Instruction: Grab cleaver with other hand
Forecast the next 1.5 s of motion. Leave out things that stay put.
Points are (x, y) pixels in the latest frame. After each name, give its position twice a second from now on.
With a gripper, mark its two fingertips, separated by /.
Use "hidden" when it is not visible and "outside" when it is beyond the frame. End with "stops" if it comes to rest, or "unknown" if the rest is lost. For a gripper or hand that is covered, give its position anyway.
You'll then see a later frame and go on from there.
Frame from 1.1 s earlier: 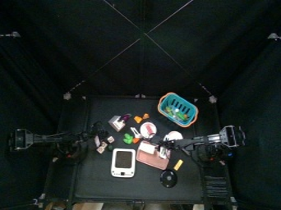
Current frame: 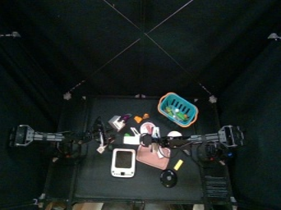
robot's left gripper: (117, 130)/(119, 138) (118, 132)/(119, 138) (121, 135)/(122, 140) (123, 135)/(123, 140)

